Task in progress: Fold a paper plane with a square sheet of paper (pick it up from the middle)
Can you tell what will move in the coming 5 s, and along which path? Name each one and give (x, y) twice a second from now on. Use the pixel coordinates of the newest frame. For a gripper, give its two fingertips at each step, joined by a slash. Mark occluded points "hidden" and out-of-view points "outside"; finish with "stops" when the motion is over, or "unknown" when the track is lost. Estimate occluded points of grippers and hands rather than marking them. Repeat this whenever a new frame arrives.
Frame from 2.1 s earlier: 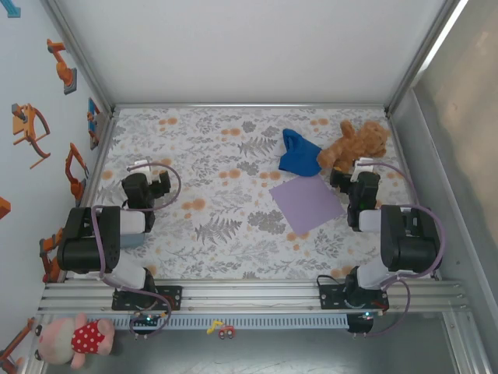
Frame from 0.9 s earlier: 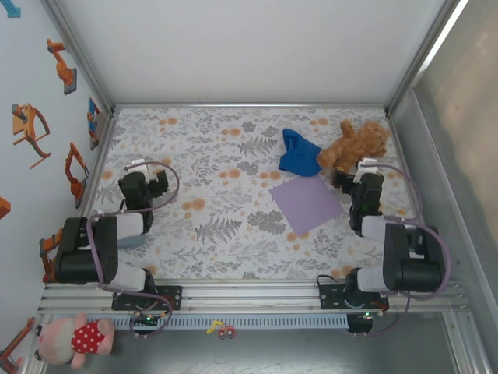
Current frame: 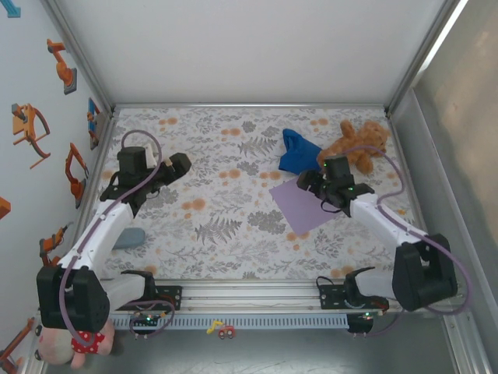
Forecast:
purple square paper sheet: (307, 203) (305, 203) (298, 204) (259, 206) (243, 206) (246, 208) (251, 211) (254, 213) (254, 213) (254, 210) (253, 208)
robot's left gripper: (166, 173)/(187, 162) (200, 184)/(215, 177) (204, 186)/(216, 181) (190, 188)/(199, 183) (196, 195)/(202, 191) (199, 198)/(205, 194) (213, 204)/(219, 199) (228, 211)/(231, 209) (229, 211)/(231, 210) (231, 209)/(232, 209) (232, 208)/(234, 207)
robot's right gripper: (303, 180)/(322, 190) (298, 189)/(310, 195) (289, 199)/(302, 204) (238, 201)/(249, 204) (242, 177)/(248, 177) (244, 178)/(248, 178) (266, 186)/(269, 188) (271, 185)/(273, 186) (275, 203)/(275, 203) (273, 204)/(273, 204) (269, 203)/(269, 203)

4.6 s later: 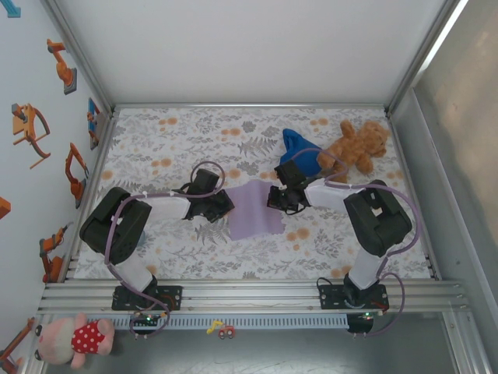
purple square paper sheet: (254, 210) (252, 208) (251, 206) (249, 206) (246, 207) (241, 211) (233, 200) (232, 177) (235, 170) (236, 169) (253, 176)
robot's left gripper: (232, 209)/(233, 208) (232, 208)/(234, 207) (233, 207)/(237, 204) (230, 207)/(238, 200) (229, 205)/(243, 193) (228, 207)/(240, 198) (227, 198)/(233, 195) (229, 169)/(232, 167) (233, 164)/(235, 161) (231, 165)/(232, 162) (213, 176)/(226, 165)
robot's right gripper: (271, 204)/(271, 204) (268, 203)/(268, 203) (262, 201)/(262, 201) (262, 201)/(262, 201) (259, 201)/(260, 201) (244, 205)/(244, 205) (256, 182)/(261, 185) (250, 167)/(259, 173) (244, 160)/(249, 166) (247, 163)/(248, 164) (259, 169)/(259, 169)

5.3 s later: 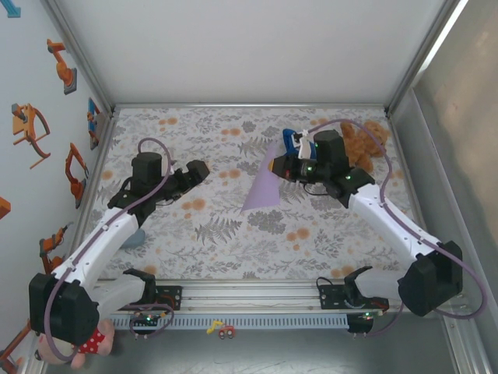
purple square paper sheet: (265, 182) (253, 198) (244, 199) stops
robot's left gripper: (191, 181)/(208, 171) (189, 195)/(208, 183) (204, 204)/(219, 195) (222, 202)/(236, 195) (228, 201)/(239, 196) stops
robot's right gripper: (269, 167)/(269, 167) (243, 183)/(243, 183) (240, 192)/(240, 192) (247, 194)/(247, 194) (250, 196)/(250, 196) (250, 196)/(250, 197) (260, 186)/(264, 188) (263, 191)/(268, 193) (265, 193)/(269, 194) (274, 191)/(278, 192) (273, 190)/(277, 192)

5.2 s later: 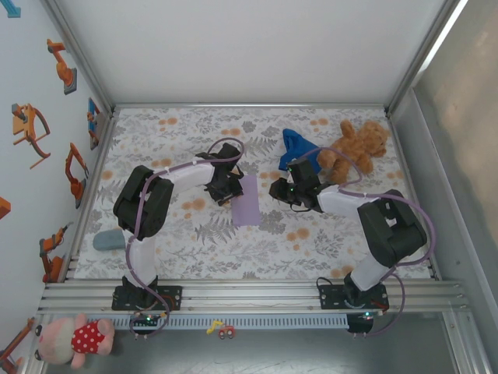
robot's left gripper: (228, 203)/(238, 199) (228, 203)/(238, 199) (228, 203)/(238, 199) (228, 204)/(238, 199) (228, 204)/(238, 199) (228, 204)/(238, 200) (228, 204)/(238, 200) (227, 200)/(238, 196) (237, 188)/(243, 185) (246, 200)/(247, 200) (244, 204)/(244, 203)
robot's right gripper: (271, 191)/(275, 192) (261, 196)/(263, 197) (251, 196)/(251, 196) (251, 196)/(251, 196) (251, 194)/(252, 195) (251, 194)/(251, 194) (251, 197)/(252, 197) stops

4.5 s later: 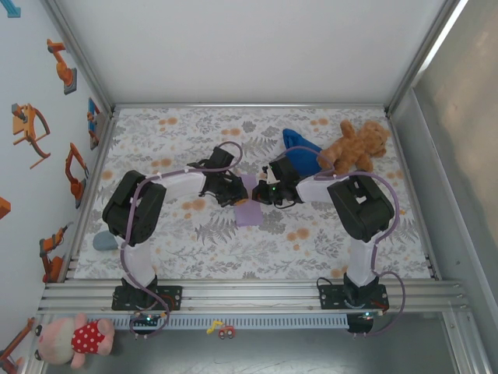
robot's left gripper: (246, 200)/(247, 200) (244, 203)/(244, 203) (226, 201)/(227, 201) (243, 195)/(244, 194) (224, 193)/(225, 193) (244, 190)/(245, 189) (222, 183)/(223, 183) (241, 180)/(242, 180) (224, 173)/(225, 172) (237, 186)/(238, 185) (246, 204)/(247, 203)

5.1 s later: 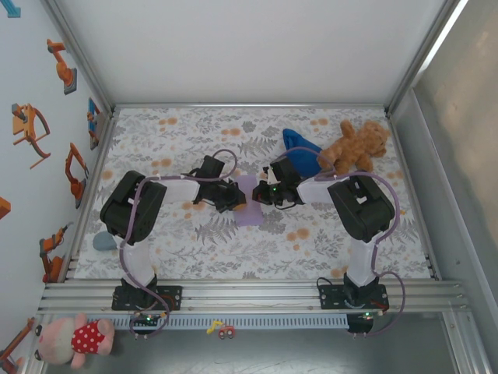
robot's left gripper: (246, 205)/(247, 204) (236, 214)/(236, 214) (241, 207)/(242, 206) (243, 220)/(243, 220) (227, 227)/(228, 227) (233, 198)/(241, 194) (243, 191)/(251, 188) stops
robot's right gripper: (255, 200)/(255, 200) (255, 200)/(255, 200) (255, 200)/(255, 200) (255, 200)/(255, 200) (257, 197)/(257, 197) (262, 184)/(273, 188) (275, 212)/(284, 217) (272, 212)/(278, 216) (268, 219)/(272, 222) stops

